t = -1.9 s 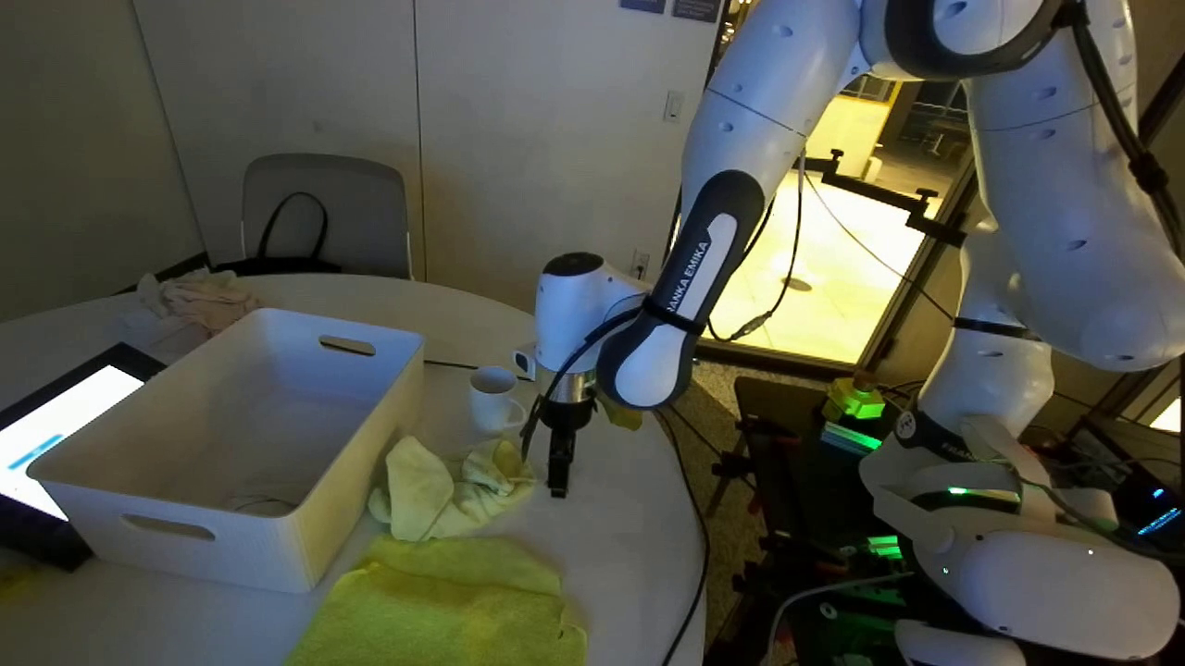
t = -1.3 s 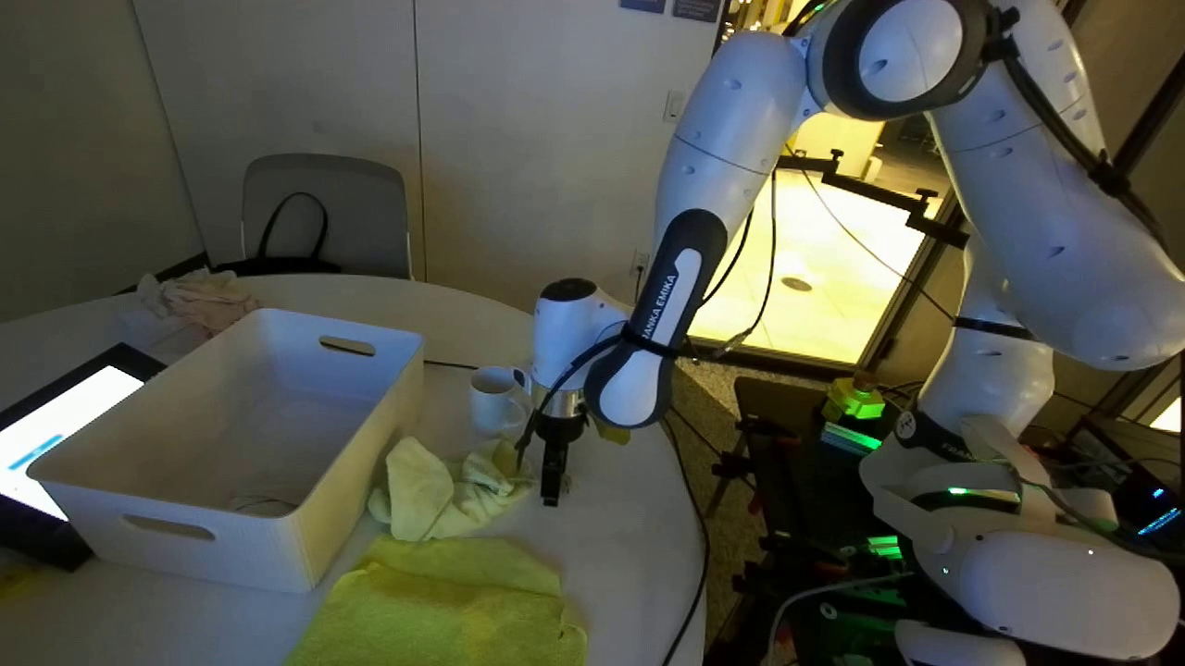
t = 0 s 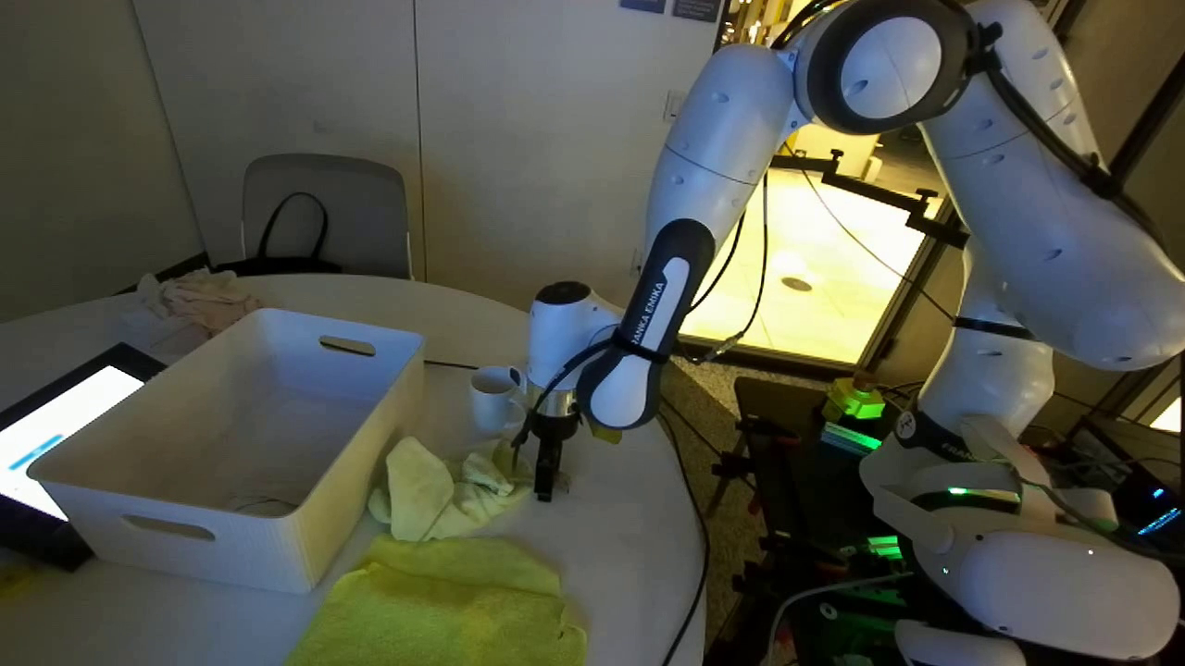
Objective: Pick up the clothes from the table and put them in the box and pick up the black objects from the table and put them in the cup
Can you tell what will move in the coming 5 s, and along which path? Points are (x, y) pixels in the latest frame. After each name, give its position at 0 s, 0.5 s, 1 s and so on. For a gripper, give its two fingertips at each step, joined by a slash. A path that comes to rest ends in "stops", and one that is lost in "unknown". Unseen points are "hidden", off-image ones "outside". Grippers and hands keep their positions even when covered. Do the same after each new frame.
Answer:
small black clip: (559, 485) (559, 485) (559, 485) (561, 485) (564, 485) (567, 479) (554, 440) (519, 408) (484, 376) (476, 370) (474, 368)
gripper: (553, 459)/(546, 499) (558, 460)/(553, 500) (558, 465)/(555, 498) (560, 469)/(558, 498) (568, 486)/(568, 492) (570, 475)/(571, 482) (555, 434)/(556, 441) (524, 403)/(523, 409) (495, 371)/(492, 377) (489, 364)/(486, 370) (492, 360)/(488, 365)

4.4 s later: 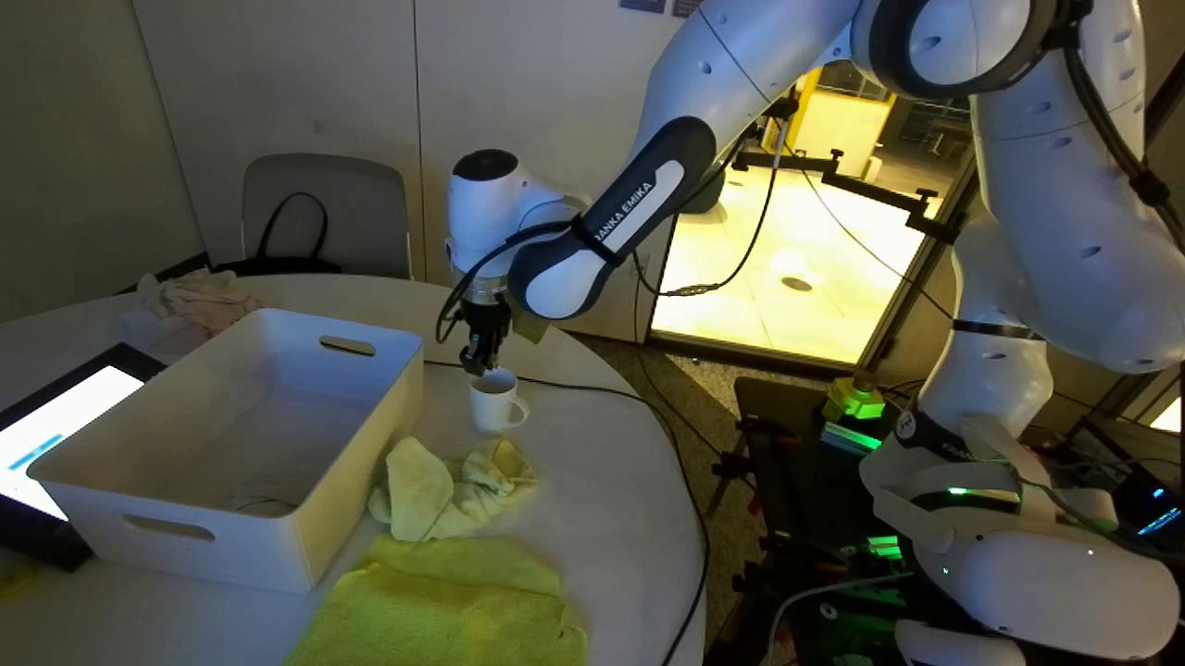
gripper: (489, 364)/(486, 369) (492, 361)/(488, 366) (490, 359)/(486, 365) (492, 352)/(481, 366) (499, 336)/(473, 368) (503, 368)/(479, 408) (521, 403)/(500, 445) (529, 436)/(505, 475) (536, 451)/(509, 487) (534, 464)/(513, 491) (526, 471)/(521, 478)

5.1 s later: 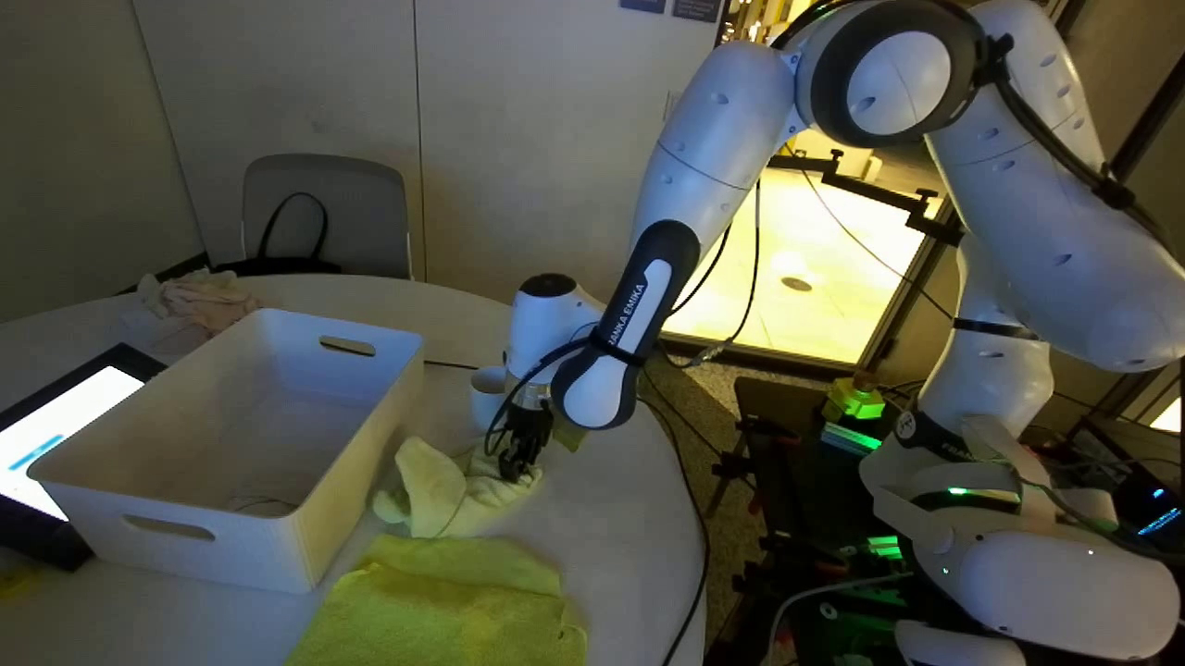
pale yellow cloth: (456, 488) (457, 481) (471, 447) (515, 412) (561, 388) (564, 354) (493, 337) (425, 334) (358, 348) (305, 364) (310, 394)
gripper: (525, 472)/(522, 477) (519, 450)/(516, 454) (507, 375)/(505, 380) (540, 316)/(539, 323) (585, 269)/(586, 276) (582, 229)/(584, 236) (515, 206)/(515, 212) (435, 196)/(434, 202) (340, 205)/(337, 211) (254, 220)/(248, 225) (261, 272)/(254, 277)

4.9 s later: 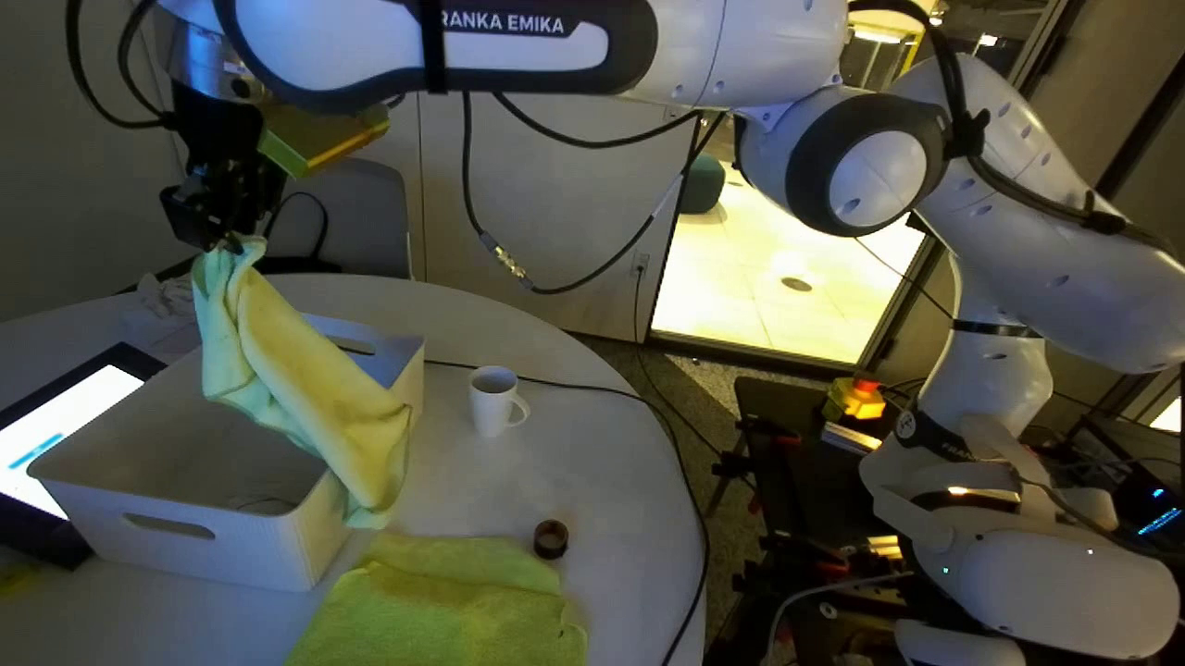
pale yellow cloth: (304, 381) (326, 430) (338, 450) (344, 461) stops
gripper: (241, 247)/(233, 252) (300, 336)/(294, 341) (327, 371)/(316, 382) (336, 362)/(303, 401) (308, 377)/(274, 437) (323, 426)/(299, 493) (321, 429)/(300, 497) (329, 431)/(304, 498) (353, 427)/(324, 490) (385, 386)/(355, 441) (435, 424)/(414, 478)

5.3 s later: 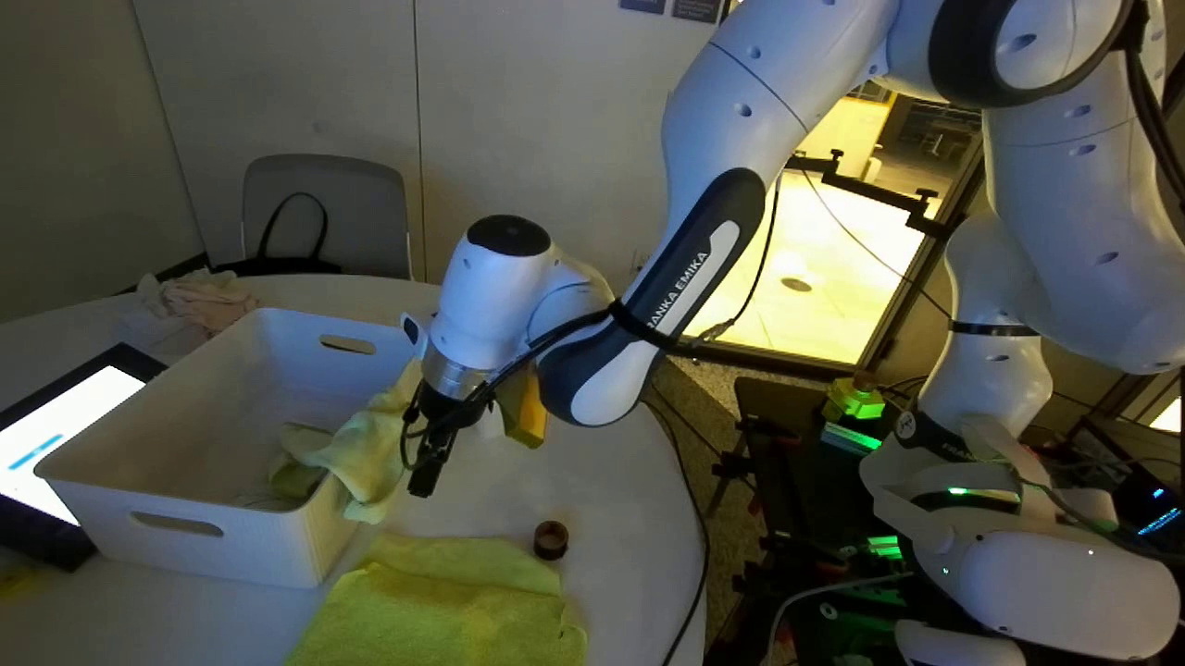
pale yellow cloth: (348, 459) (348, 459) (348, 459) (348, 459) (347, 459) (346, 458) (345, 457) (344, 454) (340, 442) (336, 429) (321, 421)
gripper: (438, 438)/(420, 492) (427, 455)/(417, 514) (417, 460)/(406, 521) (408, 452)/(390, 515) (404, 459)/(374, 521) (396, 458)/(357, 516) (389, 465)/(356, 511) (377, 471)/(368, 484) (382, 440)/(377, 446) (371, 377)/(366, 383) (317, 373)/(313, 378)

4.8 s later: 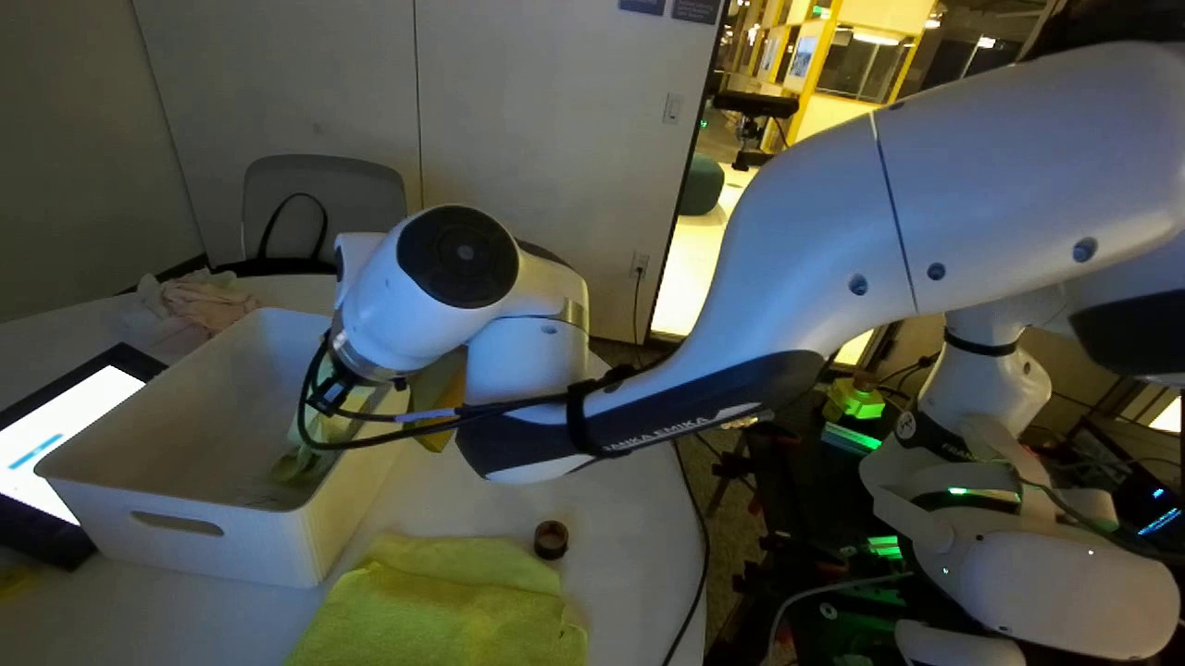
pale yellow cloth: (333, 422) (305, 424) (289, 447) (283, 468) stops
gripper: (346, 374)/(341, 380) (278, 367)/(273, 374) (266, 375)/(241, 409) (291, 379)/(256, 449) (417, 381)/(399, 440) (540, 418)/(534, 469) (564, 457)/(559, 508) (562, 479)/(555, 529) (559, 488)/(552, 538) (559, 495)/(552, 545) (555, 508)/(549, 544)

